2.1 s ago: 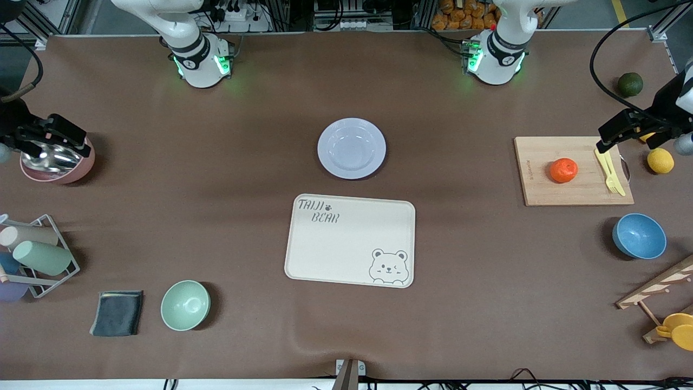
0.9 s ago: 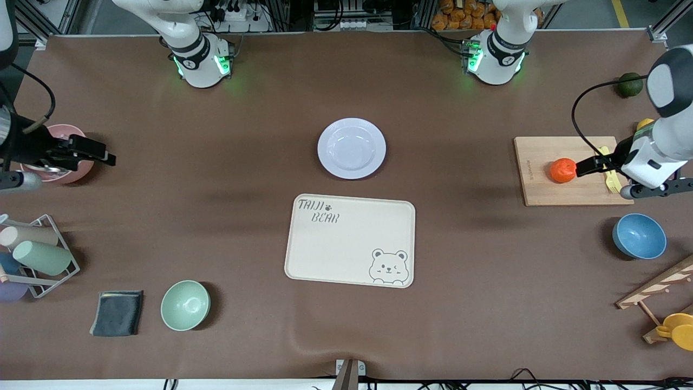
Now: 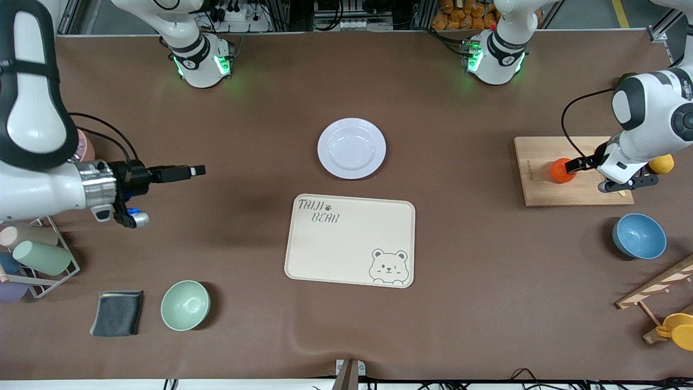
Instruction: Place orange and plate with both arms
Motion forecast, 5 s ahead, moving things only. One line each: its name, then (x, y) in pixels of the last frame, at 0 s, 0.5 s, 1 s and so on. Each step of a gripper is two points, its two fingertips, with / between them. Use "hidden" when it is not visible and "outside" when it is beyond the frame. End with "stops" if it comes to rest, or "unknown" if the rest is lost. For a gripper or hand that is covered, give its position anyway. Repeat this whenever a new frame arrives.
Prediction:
robot's left gripper: (569, 171)/(599, 166) (563, 173)/(592, 168) (556, 172)/(583, 168) (551, 171)/(577, 167) (553, 176)/(574, 173) (522, 187)/(544, 187) (440, 173)/(462, 170) (378, 156)/(398, 150) (341, 148)/(359, 140) (344, 153)/(363, 143) (345, 173)/(370, 158)
robot's right gripper: (188, 169)/(205, 169) (212, 172)/(224, 175) (220, 178)/(231, 180) (230, 177)/(240, 179) (239, 178)/(251, 179) (251, 180)/(260, 177) (261, 182)/(268, 177) (268, 182)/(276, 176) (280, 181)/(288, 174) stops

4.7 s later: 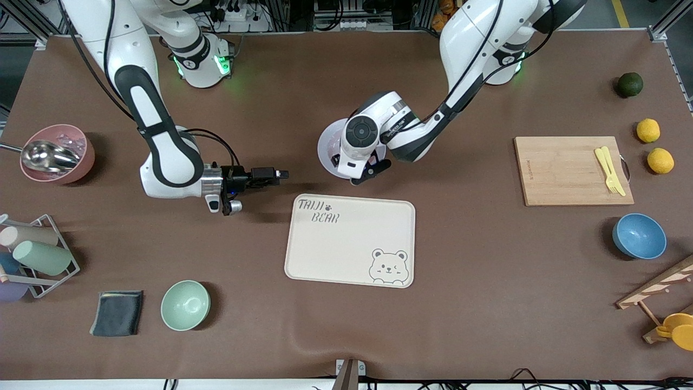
orange: hidden hidden (353, 152) (353, 152) (353, 152) (353, 152) (355, 151) (358, 150) (363, 155) (371, 160) (375, 164)
pale lavender plate: (351, 148) (351, 148) (351, 148) (351, 148) (351, 148) (351, 148) (353, 148) (355, 147) (358, 149) (365, 151) (368, 155)
robot's left gripper: (341, 160)/(365, 147) (372, 187)/(397, 169) (488, 215)/(518, 198) (560, 184)/(601, 175) (594, 157)/(639, 150) (612, 157)/(656, 147) stops
robot's right gripper: (280, 181)/(288, 174) (290, 181)/(299, 175) (305, 176)/(315, 169) (307, 172)/(317, 166) (311, 167)/(319, 161) (318, 164)/(327, 158) (326, 162)/(333, 157) (328, 161)/(334, 158) (332, 161)/(333, 160) (337, 163)/(337, 163) (339, 165)/(339, 165)

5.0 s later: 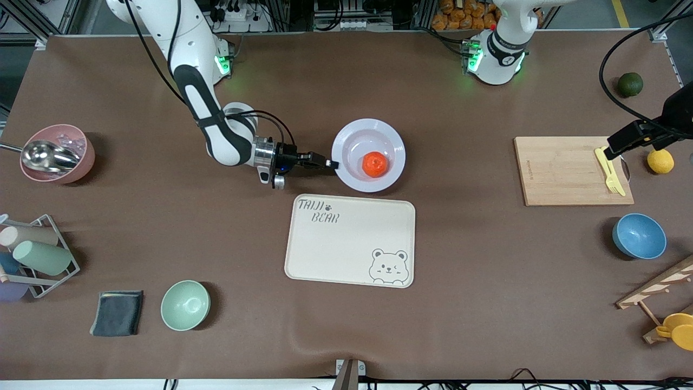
orange: (375, 165) (366, 182) (358, 214) (355, 233) (355, 237) stops
pale lavender plate: (368, 155) (359, 173) (353, 203) (351, 223) (351, 226) stops
robot's left gripper: (608, 156)/(652, 147) (608, 156)/(652, 147) (608, 156)/(651, 147) (608, 156)/(651, 147) (607, 156)/(650, 147) (606, 156)/(649, 148) (606, 156)/(649, 148) (606, 156)/(649, 148) (604, 156)/(647, 148) (581, 154)/(625, 148) (582, 154)/(627, 148)
robot's right gripper: (339, 166)/(339, 165) (328, 182)/(328, 182) (315, 213)/(315, 212) (319, 227)/(320, 227) (320, 229)/(320, 229) (319, 231)/(319, 231) (317, 232)/(322, 230) (309, 233)/(315, 230) (297, 233)/(306, 231) (259, 231)/(268, 229) (211, 231)/(222, 229)

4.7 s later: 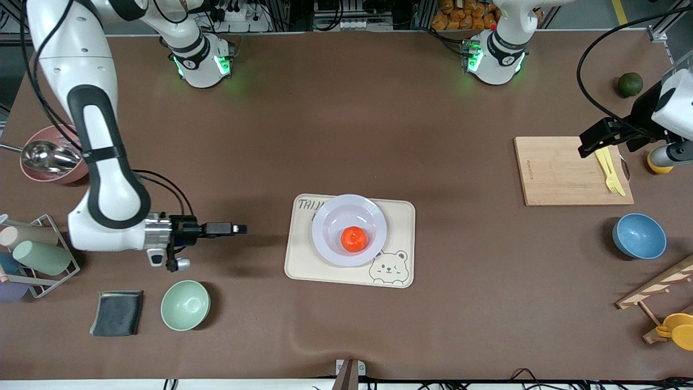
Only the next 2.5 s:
robot's right gripper: (235, 232)/(247, 229) (196, 230)/(209, 226) (145, 221)/(164, 217) (98, 205)/(128, 200) (81, 174)/(117, 170) (82, 157)/(120, 154)

